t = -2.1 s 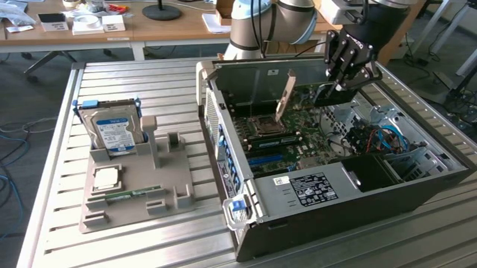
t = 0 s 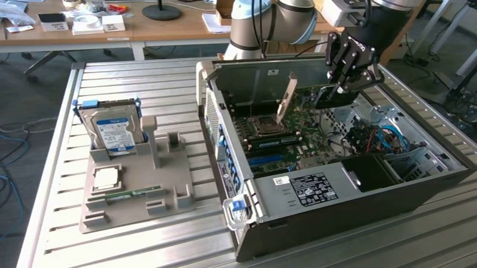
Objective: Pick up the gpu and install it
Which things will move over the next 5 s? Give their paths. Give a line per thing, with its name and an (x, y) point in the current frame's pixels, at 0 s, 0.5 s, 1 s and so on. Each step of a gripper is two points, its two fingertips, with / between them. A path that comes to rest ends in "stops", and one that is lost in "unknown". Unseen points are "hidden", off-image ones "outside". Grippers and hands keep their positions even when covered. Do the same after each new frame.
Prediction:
graphics card with metal bracket: (320, 98) (316, 100) (313, 101) (310, 102) (307, 103) (307, 104) (306, 105) stops
gripper: (329, 91)/(333, 97) (327, 91)/(331, 97) (321, 93)/(325, 99) (317, 94)/(321, 100) (316, 96)/(320, 102) (315, 97)/(319, 104) (315, 97)/(319, 104) (316, 99)/(320, 105) stops

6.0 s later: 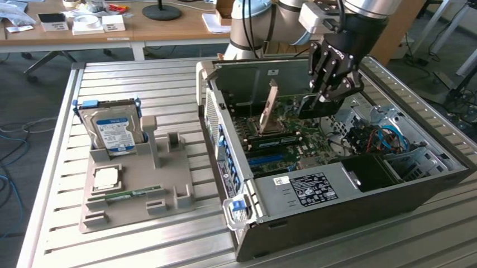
graphics card with metal bracket: (302, 109) (298, 109) (295, 111) (294, 111) (293, 110) (292, 111) (292, 112) (291, 113) (290, 116) (289, 118) (288, 119)
gripper: (311, 101)/(315, 107) (307, 102)/(311, 108) (305, 104)/(308, 110) (303, 103)/(307, 109) (303, 102)/(307, 109) (302, 104)/(306, 110) (302, 104)/(306, 110) (301, 106)/(305, 112) (300, 109)/(303, 115) stops

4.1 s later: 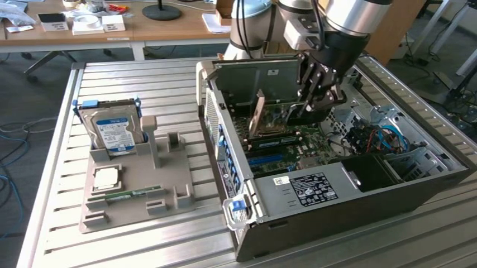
graphics card with metal bracket: (290, 116) (289, 118) (288, 120) (286, 122) (285, 124) (284, 126) (282, 127) stops
gripper: (300, 109)/(303, 115) (299, 111)/(302, 117) (298, 112)/(302, 118) (297, 114)/(300, 121) (296, 116)/(300, 122) (295, 118)/(298, 125) (294, 120)/(297, 126) stops

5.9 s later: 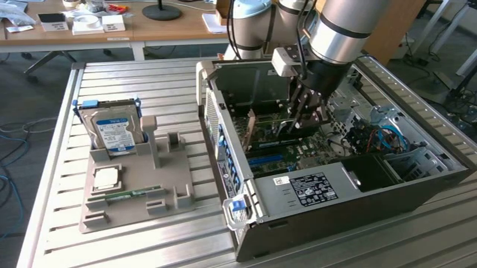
graphics card with metal bracket: (279, 132) (278, 134) (277, 135) (276, 137) (275, 138) stops
gripper: (290, 125)/(293, 131) (288, 127)/(292, 133) (287, 128)/(290, 135) (286, 130)/(289, 136) (285, 132)/(288, 138) stops

